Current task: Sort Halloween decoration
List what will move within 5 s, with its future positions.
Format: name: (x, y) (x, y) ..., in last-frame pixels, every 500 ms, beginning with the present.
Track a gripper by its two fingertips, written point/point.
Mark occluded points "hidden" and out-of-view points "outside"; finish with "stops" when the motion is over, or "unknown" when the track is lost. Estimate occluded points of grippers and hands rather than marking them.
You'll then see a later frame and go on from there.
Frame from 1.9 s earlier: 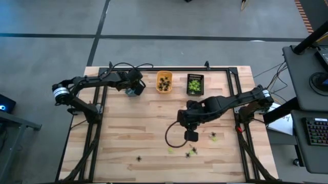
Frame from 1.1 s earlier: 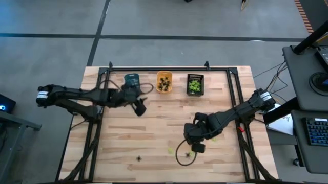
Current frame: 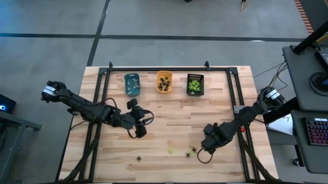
robot's left gripper: (150, 113)/(152, 117) (151, 113)/(152, 118) (151, 113)/(153, 118) (151, 113)/(153, 118) (151, 113)/(153, 118) (151, 113)/(153, 118) (154, 115)/(155, 119) (158, 115)/(159, 120) (165, 122)/(166, 127) stops
robot's right gripper: (216, 141)/(217, 140) (214, 141)/(217, 138) (212, 142)/(215, 139) (213, 141)/(214, 140) (211, 141)/(212, 140) (212, 142)/(212, 142) (212, 141)/(212, 141) (210, 143)/(210, 142) (211, 145)/(211, 142) (211, 145)/(211, 138) (210, 144)/(210, 139)

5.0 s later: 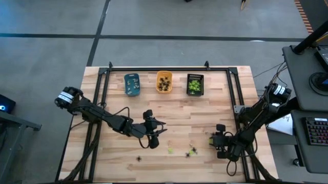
robot's left gripper: (166, 124)/(167, 129) (166, 124)/(167, 129) (166, 124)/(167, 129) (166, 124)/(167, 129) (166, 124)/(167, 129) (173, 125)/(174, 129) (186, 133)/(186, 133) (197, 140)/(197, 140) (199, 142)/(199, 142) (202, 140)/(202, 140) (205, 140)/(205, 140)
robot's right gripper: (210, 144)/(210, 139) (210, 142)/(210, 141) (210, 142)/(210, 141) (209, 142)/(209, 142) (209, 142)/(209, 142) (213, 145)/(213, 145) (219, 143)/(219, 143) (214, 143)/(214, 143) (212, 142)/(212, 142) (214, 145)/(214, 145) (213, 144)/(213, 144)

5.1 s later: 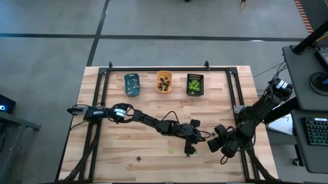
robot's right gripper: (213, 144)/(213, 144) (213, 144)/(214, 144) (214, 145)/(216, 144) (212, 142)/(216, 140) (211, 142)/(215, 140) (215, 147)/(216, 142) (215, 144)/(216, 139) (214, 144)/(214, 140) (213, 145)/(213, 140) (211, 142)/(211, 137) (210, 142)/(211, 138)

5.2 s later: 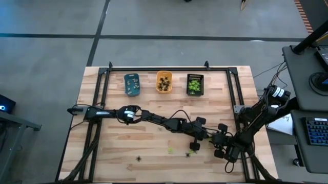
green toy spider: (211, 141) (211, 141) (211, 141) (211, 141) hidden hidden hidden hidden (194, 87) (194, 87) hidden
robot's left gripper: (208, 137)/(208, 137) (208, 137)/(208, 137) (207, 136)/(207, 136) (206, 134)/(206, 134) (202, 132)/(202, 132) (183, 124)/(183, 124) (168, 113)/(168, 113) (159, 111)/(159, 111) (159, 111)/(159, 111) (157, 112)/(157, 112) (155, 119)/(155, 119)
robot's right gripper: (210, 141)/(210, 138) (210, 141)/(210, 141) (210, 141)/(210, 141) (209, 142)/(209, 141) (207, 142)/(207, 142) (200, 135)/(200, 135) (188, 108)/(188, 108) (194, 78)/(194, 78) (198, 80)/(198, 80) (196, 81)/(198, 80) (188, 98)/(189, 96)

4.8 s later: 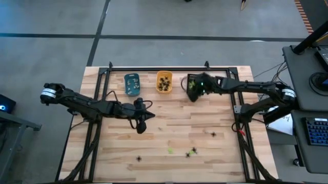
robot's left gripper: (155, 115)/(155, 115) (158, 125)/(158, 126) (160, 127)/(160, 131) (162, 128)/(162, 131) (143, 125)/(143, 127) (116, 126)/(118, 128) (103, 125)/(107, 128) (102, 128)/(104, 129) (101, 128)/(101, 128) (104, 130)/(104, 130) (110, 133)/(110, 133)
robot's right gripper: (191, 89)/(192, 87) (185, 112)/(185, 110) (185, 124)/(185, 122) stops

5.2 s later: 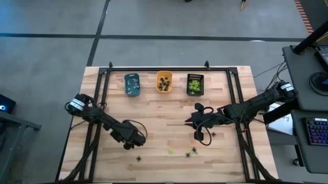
robot's left gripper: (113, 135)/(113, 136) (113, 139)/(113, 139) (108, 140)/(109, 140) (102, 137)/(105, 138) (101, 136)/(105, 138) (101, 138)/(104, 140) (103, 140)/(103, 140) (111, 148)/(111, 148) (103, 149)/(107, 151) stops

